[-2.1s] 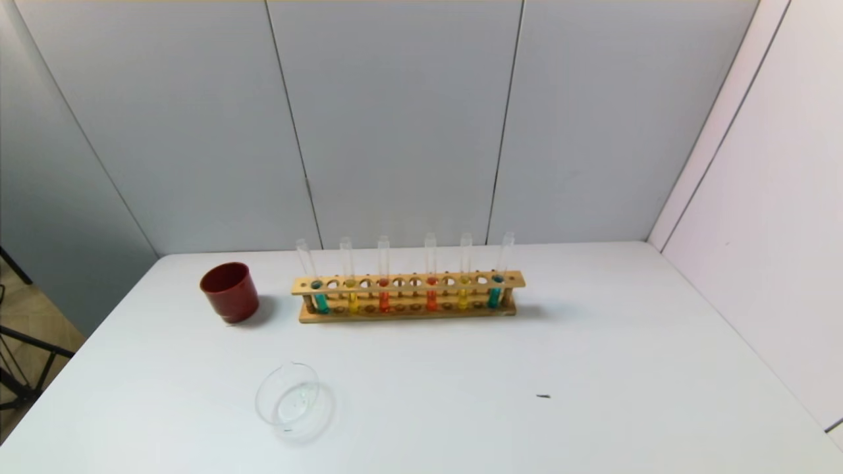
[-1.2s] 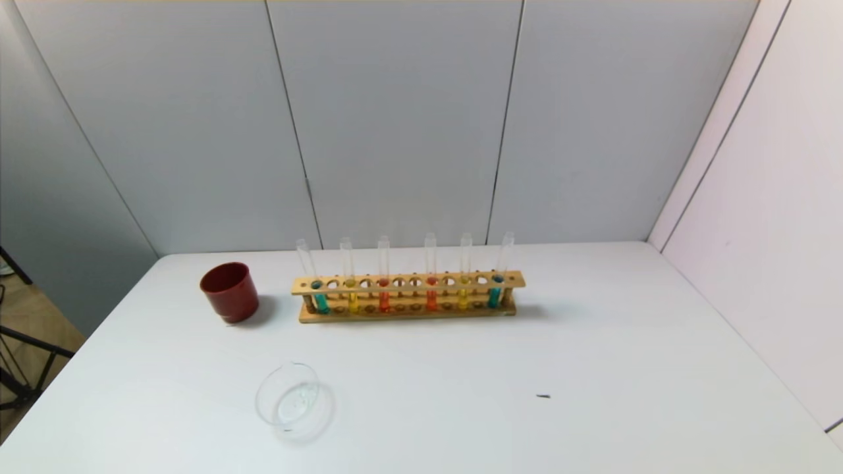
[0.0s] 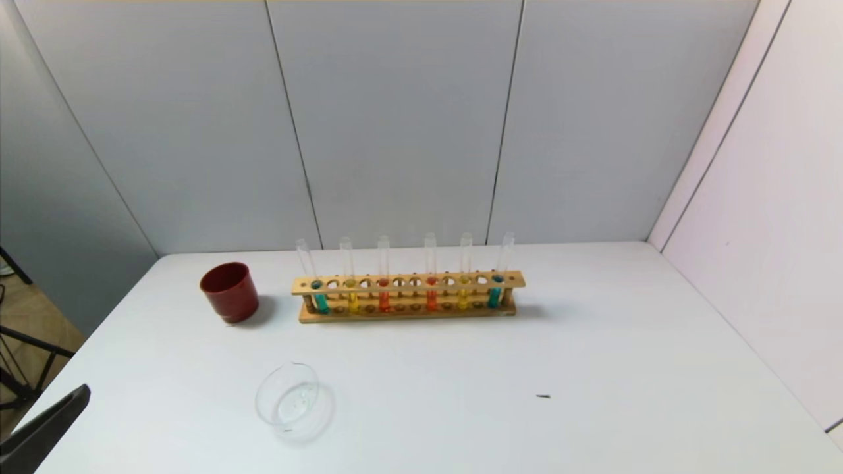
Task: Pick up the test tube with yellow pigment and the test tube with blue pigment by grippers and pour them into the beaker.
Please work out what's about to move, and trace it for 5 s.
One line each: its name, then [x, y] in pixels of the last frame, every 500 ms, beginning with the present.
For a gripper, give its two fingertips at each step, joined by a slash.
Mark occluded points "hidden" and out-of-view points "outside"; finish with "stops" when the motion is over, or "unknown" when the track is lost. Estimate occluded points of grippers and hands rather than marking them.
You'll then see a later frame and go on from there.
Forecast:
test tube with blue pigment: [312, 276] [312, 276] [312, 276] [312, 276] [312, 276] [312, 276] [312, 276] [312, 276] [311, 274] [311, 269] [307, 259]
robot's left gripper: outside/[78, 405] [89, 270]/[169, 294] [195, 243]/[258, 263] [245, 234]/[300, 248] [265, 246]/[316, 258] [275, 258]/[323, 270] [279, 257]/[326, 268] [295, 263]/[314, 268] [304, 264]/[311, 266] [304, 261]/[311, 263] [300, 250]/[307, 252]

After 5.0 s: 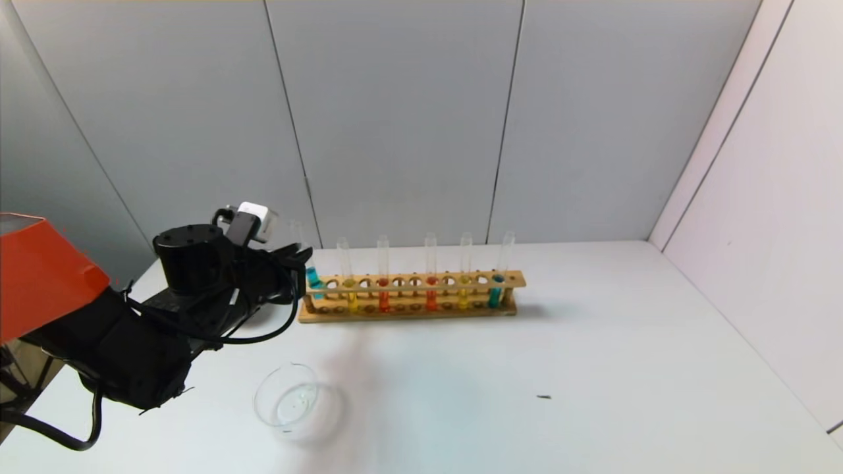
test tube with blue pigment: [307, 259] [300, 236] [287, 211] [242, 253] [179, 352] [186, 397] [193, 434] [206, 441] [215, 438] stops
robot's left gripper: [300, 250]/[307, 252] [294, 224]/[301, 226] [280, 199]/[288, 201] [235, 236]/[245, 240] [181, 326]/[191, 332] [185, 383]/[194, 391] [207, 417]/[214, 424] [213, 428]/[221, 435] [220, 430]/[226, 437] [230, 427]/[236, 434] [236, 424]/[243, 431]

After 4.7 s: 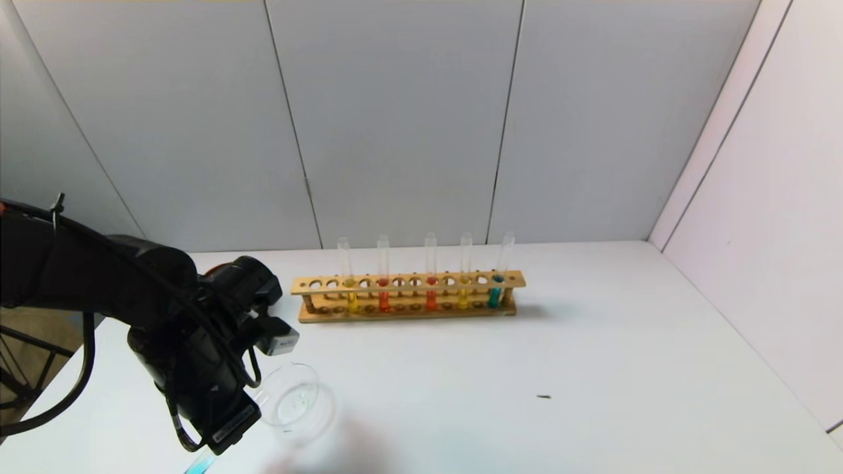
test tube with blue pigment: [220, 441] [217, 439] [213, 435] [208, 429] [206, 429] [204, 429] [200, 427] [197, 426] [193, 425] [192, 417] [194, 409]
robot's left gripper: [232, 427]/[238, 434] [236, 423]/[242, 430] [226, 413]/[232, 421] [225, 408]/[230, 416] [229, 406]/[235, 414] [233, 405]/[238, 413] [236, 400]/[241, 409] [237, 402]/[241, 410] [230, 404]/[233, 413] [234, 395]/[237, 404] [239, 390]/[242, 400]

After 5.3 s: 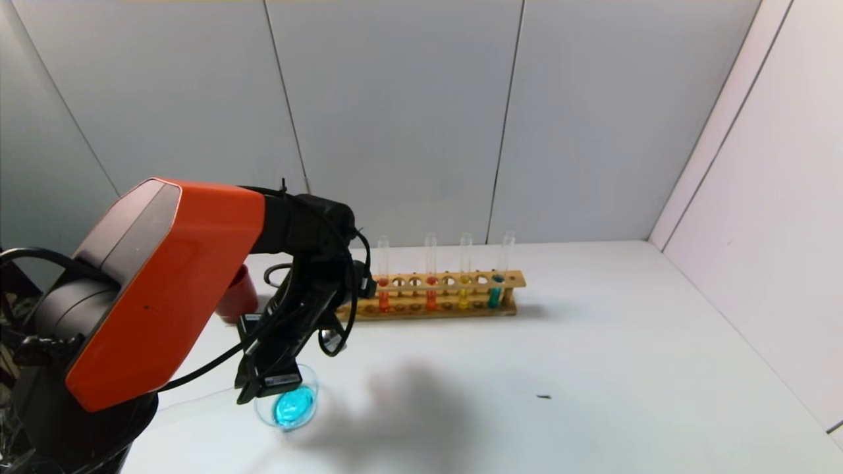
test tube with blue pigment: [198, 403] [201, 395] [194, 398] [166, 394] [148, 331] [176, 239] [202, 209] [216, 224] [217, 238] [214, 251] [211, 264]
robot's left gripper: [242, 387]/[245, 397] [250, 379]/[252, 389] [246, 379]/[249, 389] [207, 365]/[213, 373] [166, 292]/[176, 294] [172, 208]/[182, 208] [197, 189]/[206, 189] [212, 211]/[221, 211] [213, 221]/[221, 221] [209, 231]/[217, 231] [205, 249]/[213, 249]

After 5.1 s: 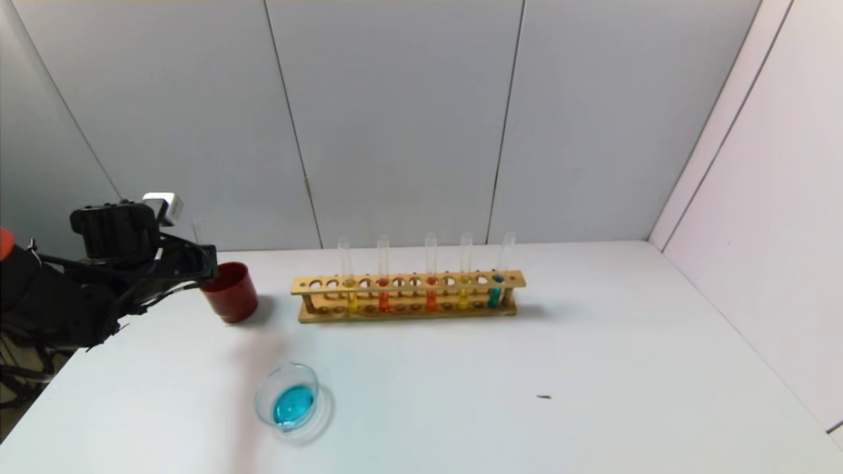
test tube with blue pigment: [211, 266] [212, 272] [230, 270] [230, 270] hidden hidden hidden [230, 270] stops
robot's left gripper: [205, 253]/[213, 253] [203, 262]/[212, 262] [183, 253]/[224, 252] [171, 249]/[232, 251] [221, 248]/[283, 258] [270, 254]/[331, 266] [295, 265]/[354, 273] [313, 263]/[368, 268] [317, 261]/[368, 265] [323, 265]/[369, 270] [346, 270]/[356, 271]

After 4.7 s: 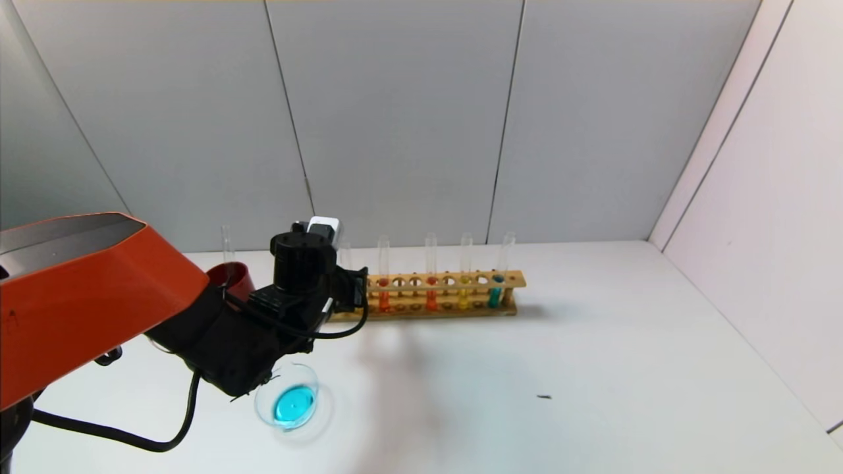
test tube with yellow pigment: [349, 275] [349, 272] [349, 269] [348, 263] [343, 248] [328, 240] [312, 231] [255, 263] [197, 317] [181, 360] [173, 391]
robot's left gripper: [335, 268]/[366, 272] [347, 270]/[354, 271] [347, 267]/[354, 268] [345, 258]/[353, 259] [339, 243]/[347, 244] [332, 226]/[340, 227] [315, 218]/[324, 220] [255, 252]/[264, 256] [198, 299]/[208, 305] [192, 341]/[200, 348] [200, 378]/[205, 387]

